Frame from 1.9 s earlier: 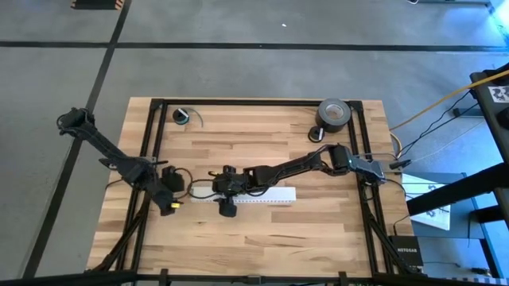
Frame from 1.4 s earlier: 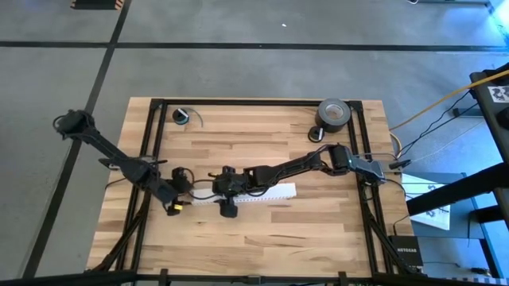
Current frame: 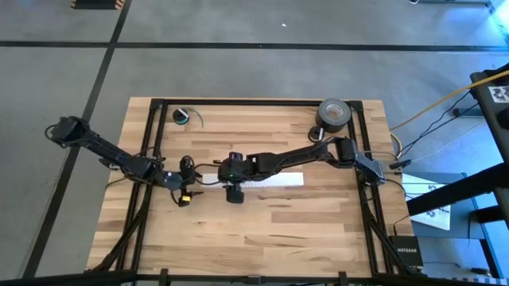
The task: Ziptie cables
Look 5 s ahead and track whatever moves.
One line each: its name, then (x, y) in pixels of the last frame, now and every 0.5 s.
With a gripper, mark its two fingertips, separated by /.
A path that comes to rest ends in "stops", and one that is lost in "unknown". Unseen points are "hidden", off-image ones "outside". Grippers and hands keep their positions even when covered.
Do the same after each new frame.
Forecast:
white slotted cable duct: (253, 180) (253, 182) (252, 183) (251, 184) (246, 186) (244, 188) (244, 188) (245, 191) (245, 190) (242, 185) (239, 183)
robot's right gripper: (223, 188)/(223, 176) (223, 189)/(223, 178) (223, 189)/(223, 177) (222, 191)/(222, 179) (218, 192)/(219, 182) (213, 193)/(214, 182) (218, 193)/(219, 179) (225, 186)/(227, 171) (219, 192)/(222, 177) (231, 194)/(233, 180) (218, 190)/(220, 174)

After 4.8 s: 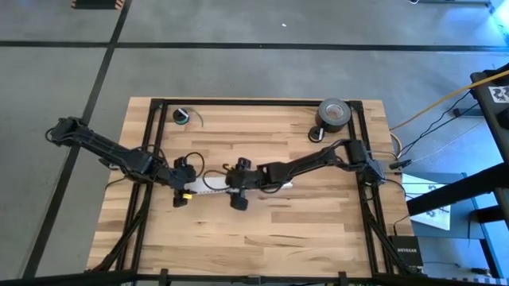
robot's left gripper: (196, 180)/(197, 192) (201, 181)/(202, 192) (196, 180)/(197, 192) (192, 180)/(193, 191) (192, 177)/(194, 191) (183, 179)/(187, 193) (188, 182)/(191, 195) (195, 179)/(198, 193) (201, 180)/(204, 194) (187, 181)/(189, 195) (199, 181)/(202, 194)
robot's right gripper: (227, 193)/(230, 178) (222, 179)/(225, 171) (224, 183)/(224, 183) (223, 186)/(223, 186) (223, 188)/(223, 188) (250, 173)/(250, 173) (307, 175)/(307, 175) (302, 186)/(302, 186) (297, 186)/(297, 186) stops

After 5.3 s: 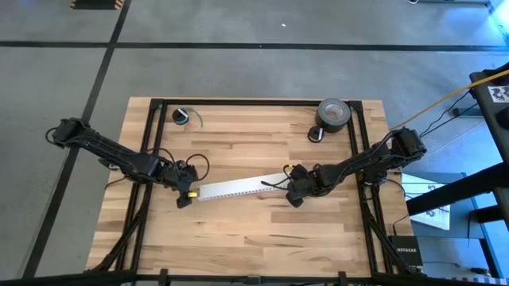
robot's right gripper: (299, 186)/(299, 186) (311, 176)/(311, 176) (296, 177)/(296, 177) (292, 178)/(292, 178) (300, 177)/(300, 177) (300, 174)/(300, 174) (302, 175)/(302, 175) (299, 177)/(299, 177) (294, 179)/(294, 179) (290, 180)/(291, 180) (306, 177)/(306, 177)

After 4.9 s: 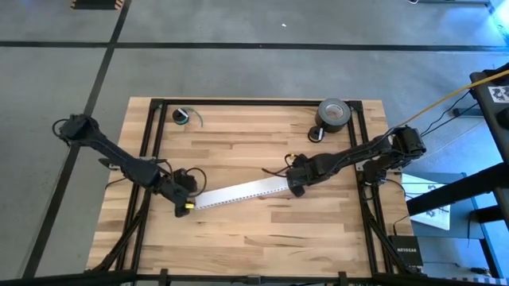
white slotted cable duct: (245, 192) (246, 192) (248, 191) (247, 183) stops
robot's left gripper: (195, 190)/(197, 204) (196, 184)/(198, 199) (208, 188)/(210, 203) (210, 173)/(211, 188) (190, 171)/(192, 186) (188, 179)/(191, 191) (194, 180)/(194, 186) (199, 185)/(199, 185) (195, 186)/(195, 186) (198, 187)/(198, 187) (199, 187)/(199, 187)
robot's right gripper: (306, 177)/(306, 177) (304, 175)/(304, 175) (297, 190)/(297, 190) (298, 194)/(298, 194) (274, 175)/(274, 175) (259, 176)/(259, 176) (247, 180)/(247, 180) (246, 182)/(246, 182) (246, 182)/(246, 182) (242, 184)/(242, 184) (236, 188)/(236, 188)

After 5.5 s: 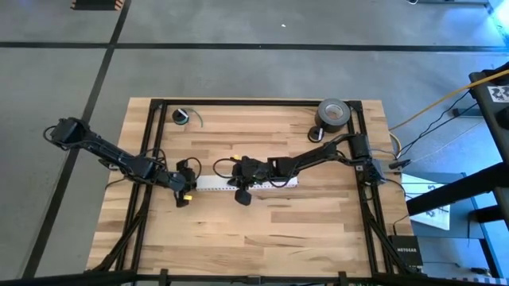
robot's left gripper: (200, 187)/(200, 187) (200, 187)/(200, 187) (194, 177)/(194, 177) (198, 181)/(198, 181) (196, 194)/(196, 194) (198, 191)/(198, 191) (199, 190)/(199, 190) (199, 190)/(199, 190) (199, 190)/(199, 190) (199, 190)/(199, 190) (200, 196)/(200, 196)
robot's right gripper: (232, 187)/(232, 187) (229, 188)/(229, 188) (228, 187)/(228, 187) (228, 187)/(228, 187) (228, 187)/(228, 187) (228, 187)/(228, 187) (225, 188)/(225, 188) (228, 188)/(228, 188) (229, 186)/(229, 186) (225, 186)/(225, 186) (242, 185)/(242, 180)

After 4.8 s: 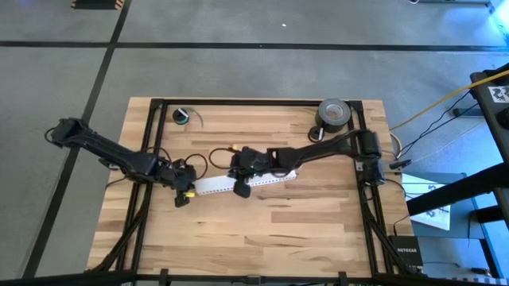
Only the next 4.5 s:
robot's left gripper: (194, 187)/(194, 187) (207, 201)/(207, 201) (211, 186)/(211, 186) (203, 163)/(203, 163) (198, 159)/(198, 159) (198, 160)/(198, 160) (195, 165)/(195, 165) (195, 168)/(195, 168) (197, 164)/(197, 164) (197, 164)/(197, 164)
robot's right gripper: (228, 178)/(228, 176) (254, 202)/(254, 196) (259, 201)/(259, 194) (261, 176)/(261, 175) (287, 176)/(287, 175) (304, 166)/(303, 166) (305, 165)/(305, 164) (304, 167)/(304, 166) stops

